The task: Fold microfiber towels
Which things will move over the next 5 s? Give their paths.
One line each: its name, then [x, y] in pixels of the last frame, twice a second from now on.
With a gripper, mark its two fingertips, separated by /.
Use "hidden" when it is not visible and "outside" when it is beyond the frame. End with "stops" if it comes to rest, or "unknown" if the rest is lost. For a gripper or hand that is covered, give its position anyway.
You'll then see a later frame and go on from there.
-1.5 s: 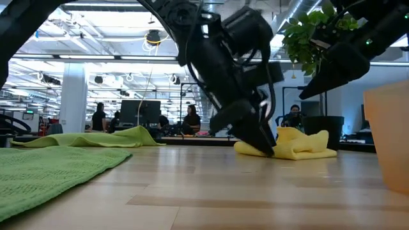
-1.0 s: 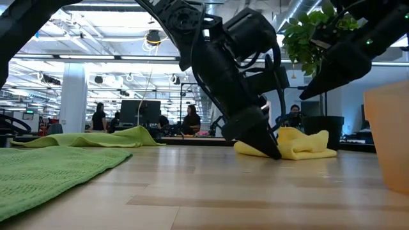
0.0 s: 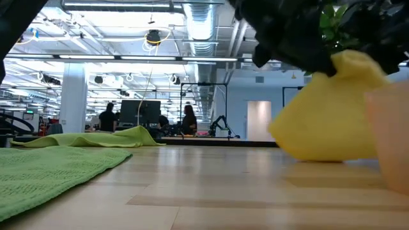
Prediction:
yellow microfiber towel: [339, 114] [353, 98] [368, 83] [375, 65] [380, 54] [385, 59] [392, 55] [391, 56] [392, 57] [394, 58] [396, 59]
robot's left gripper: [331, 74]/[331, 74] [378, 29]/[378, 29] outside outside outside outside outside outside outside outside outside
robot's right gripper: [338, 89]/[328, 90] [346, 85]/[332, 86] [349, 85]/[334, 86] [401, 71]/[364, 82] outside/[379, 67] outside/[387, 59] outside/[387, 59] outside/[387, 59] outside/[392, 47] outside outside

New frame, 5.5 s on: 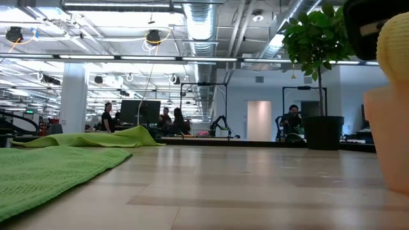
yellow microfiber towel: [396, 59] [399, 80] [405, 93] stops
robot's left gripper: outside outside outside outside [126, 53]/[130, 57] [117, 110]/[125, 114] [138, 120]/[147, 121] [133, 139]/[141, 143] [131, 145]/[138, 149] [139, 150]/[139, 150] [155, 149]/[155, 149]
robot's right gripper: outside outside outside outside outside/[309, 3] [277, 32]/[271, 39] [265, 40]/[263, 45] [261, 32]/[260, 38] [258, 37]/[259, 42] stops

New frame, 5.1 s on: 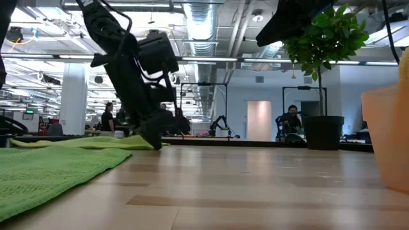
lime green microfiber towel: [97, 143] [114, 145] [125, 144] [133, 141] [142, 136] [143, 127] [141, 115] [133, 109] [124, 105] [115, 100] [138, 104]
robot's left gripper: [159, 149]/[159, 149] [185, 131]/[185, 131] [188, 125]/[188, 125] [183, 123]/[183, 123] [183, 102]/[183, 102] [175, 85]/[175, 85] [174, 53]/[174, 53] [148, 26]/[148, 26] [125, 23]/[125, 23] [123, 18]/[123, 18] [122, 16]/[122, 16]
robot's right gripper: [257, 40]/[259, 45] [258, 41]/[259, 46] [260, 41]/[258, 46] [239, 71]/[233, 68] [223, 96]/[213, 89] [207, 102]/[196, 92] [201, 121]/[194, 110] [207, 135]/[199, 124] [219, 146]/[211, 135] [223, 148]/[216, 137] [225, 143]/[224, 141]

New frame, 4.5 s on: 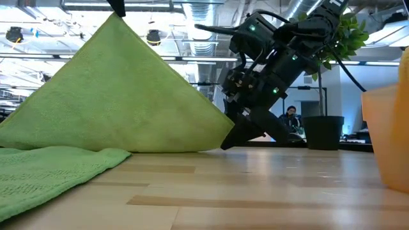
lime green microfiber towel: [115, 100] [138, 104] [160, 109] [187, 109] [214, 104] [230, 106] [233, 123] [233, 139] [227, 140] [228, 137] [229, 141]
robot's left gripper: [123, 18]/[123, 18] [122, 16]/[122, 16] [117, 35]/[117, 35] [152, 57]/[152, 57] [168, 56]/[168, 56] [179, 64]/[179, 64] [157, 92]/[157, 92] [136, 125]/[136, 125] [155, 119]/[155, 119] [162, 122]/[162, 122] [165, 131]/[165, 131]
robot's right gripper: [223, 148]/[216, 137] [225, 143]/[224, 141] [244, 108]/[244, 108] [258, 79]/[258, 79] [267, 68]/[267, 67] [282, 72]/[282, 72] [303, 103]/[303, 103] [323, 149]/[323, 149] [302, 141]/[302, 141] [289, 134]/[289, 133] [281, 134]/[281, 134]

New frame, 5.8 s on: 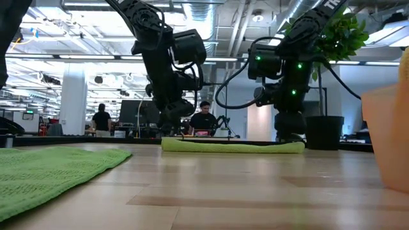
lime green microfiber towel: [231, 148] [231, 148] [231, 148] [231, 148] [231, 147] [232, 147] [235, 139] [239, 138] [238, 139] [227, 139] [229, 138]
robot's left gripper: [174, 124]/[176, 127] [170, 124]/[170, 128] [172, 139]/[171, 144] [171, 143]/[171, 147] [172, 149]/[171, 153] [169, 146]/[169, 149] [207, 114]/[207, 114] [222, 110]/[222, 110] [217, 113]/[217, 113] [206, 116]/[206, 116] [214, 106]/[214, 106]
robot's right gripper: [283, 138]/[283, 130] [279, 107]/[281, 102] [280, 81]/[280, 80] [280, 81]/[280, 80] [280, 82]/[281, 81] [281, 82]/[281, 81] [289, 80]/[289, 79] [287, 107]/[289, 104] [287, 144]/[288, 138] [271, 155]/[273, 148] [267, 120]/[269, 116]

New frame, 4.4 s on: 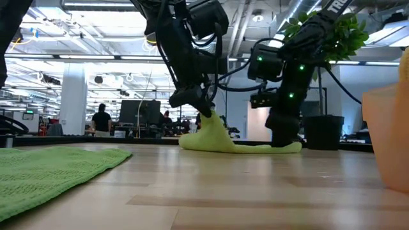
lime green microfiber towel: [228, 139] [226, 138] [242, 137] [251, 140] [258, 142] [261, 144] [261, 146] [261, 146] [261, 146] [262, 146] [285, 136]
robot's left gripper: [210, 115]/[210, 115] [209, 109]/[209, 109] [239, 107]/[239, 107] [264, 114]/[264, 114] [273, 118]/[273, 118] [272, 113]/[274, 121] [244, 122]/[242, 125] [250, 140]/[247, 146] [252, 144]/[250, 152] [249, 148]/[248, 153] [274, 127]/[274, 127]
robot's right gripper: [275, 155]/[277, 148] [265, 131]/[267, 126] [283, 85]/[286, 84] [286, 76]/[288, 75] [287, 79]/[290, 78] [287, 78]/[290, 77] [290, 80]/[292, 79] [290, 80]/[292, 79] [290, 80]/[292, 78] [293, 81]/[294, 80] [313, 65]/[310, 65]

